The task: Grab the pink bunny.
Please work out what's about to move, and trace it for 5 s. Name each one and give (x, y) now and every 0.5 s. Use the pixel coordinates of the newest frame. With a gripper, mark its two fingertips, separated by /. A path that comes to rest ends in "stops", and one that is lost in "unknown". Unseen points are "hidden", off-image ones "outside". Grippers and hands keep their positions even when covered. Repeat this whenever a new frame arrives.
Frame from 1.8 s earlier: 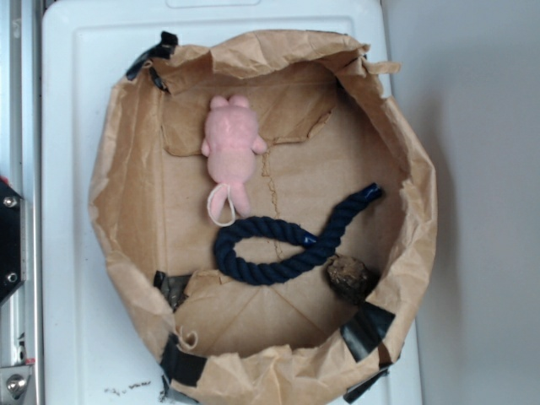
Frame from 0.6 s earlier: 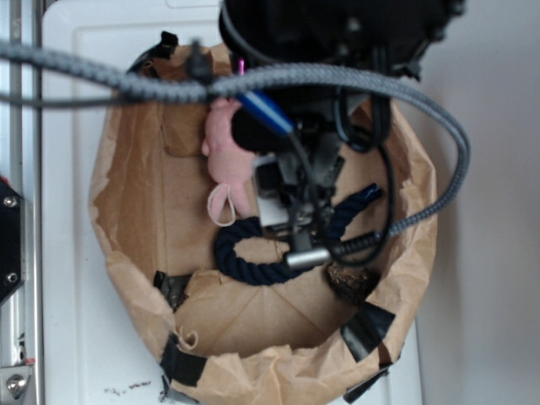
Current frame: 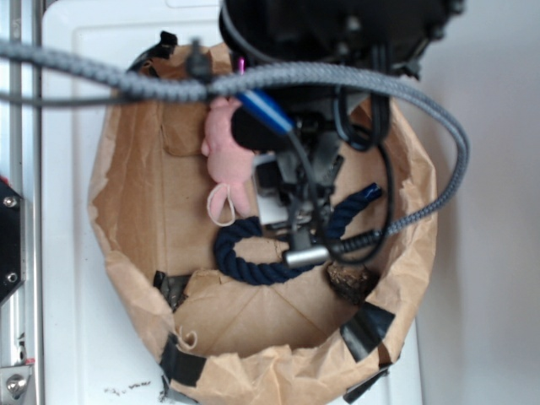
black robot gripper: (268, 189)/(314, 182) (229, 217)/(227, 237) (201, 237)/(172, 273) (190, 244)/(164, 282) (187, 260)/(170, 306) (193, 266)/(180, 314) (197, 255)/(186, 303) (207, 229)/(198, 275) (210, 201)/(203, 246) (197, 188)/(193, 232) (185, 175)/(183, 218)

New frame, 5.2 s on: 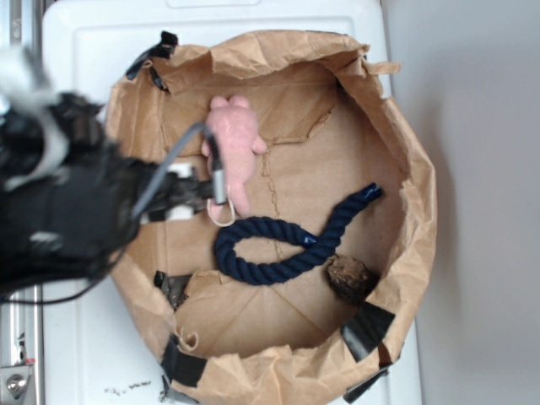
pink plush bunny: (232, 154) hidden (232, 154) (232, 154) hidden (232, 154) (232, 154) (232, 154) (236, 150) hidden (244, 145)
black robot gripper: (181, 170)/(179, 213) (235, 144)/(235, 190) (256, 127)/(258, 175) (263, 130)/(263, 177) (259, 138)/(255, 187) (253, 151)/(245, 200) (268, 145)/(260, 194) (280, 149)/(270, 195) (256, 139)/(246, 179) (255, 135)/(248, 171) (251, 128)/(248, 164)

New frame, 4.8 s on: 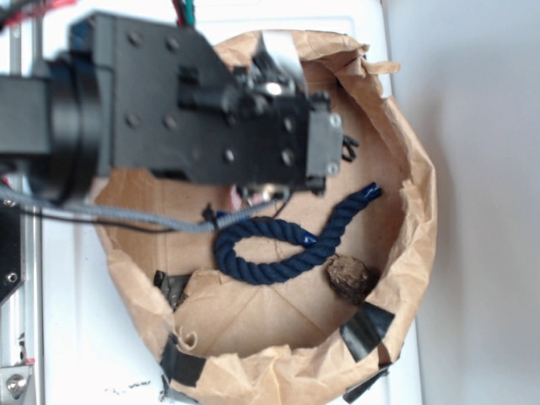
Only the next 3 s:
pink plush bunny: (244, 145) (244, 145) (245, 144) hidden (237, 152) (242, 153) (260, 154)
black robot gripper: (253, 128)/(250, 165) (249, 127)/(247, 163) (248, 129)/(244, 165) (251, 134)/(243, 170) (249, 139)/(241, 175) (252, 140)/(245, 175) (266, 138)/(263, 174)

